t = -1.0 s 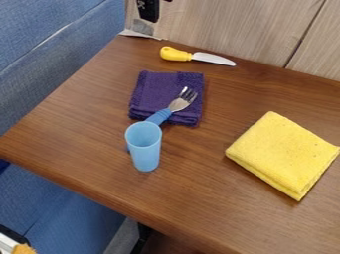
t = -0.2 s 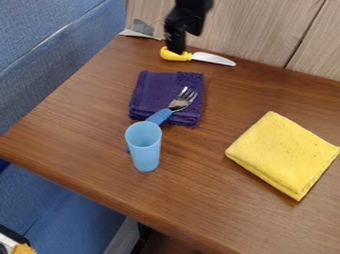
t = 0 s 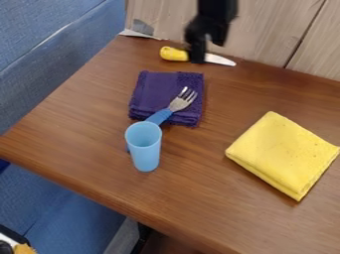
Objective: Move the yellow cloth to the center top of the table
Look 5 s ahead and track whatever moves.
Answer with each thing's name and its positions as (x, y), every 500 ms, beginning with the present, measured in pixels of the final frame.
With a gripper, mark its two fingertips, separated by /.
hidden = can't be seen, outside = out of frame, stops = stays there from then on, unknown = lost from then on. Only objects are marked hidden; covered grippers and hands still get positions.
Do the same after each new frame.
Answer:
yellow cloth: (284, 154) (284, 154) (284, 154) (285, 153) (291, 146) (302, 124) (299, 97) (272, 78) (260, 75) (250, 75) (248, 76)
black robot gripper: (198, 63)/(219, 46) (238, 108)/(268, 92) (254, 148)/(289, 134) (257, 165)/(293, 154) (264, 164)/(299, 155) (278, 141)/(309, 132) (278, 114)/(305, 102) (254, 96)/(277, 84) (243, 94)/(265, 80) (234, 94)/(256, 81) (230, 83)/(253, 67)

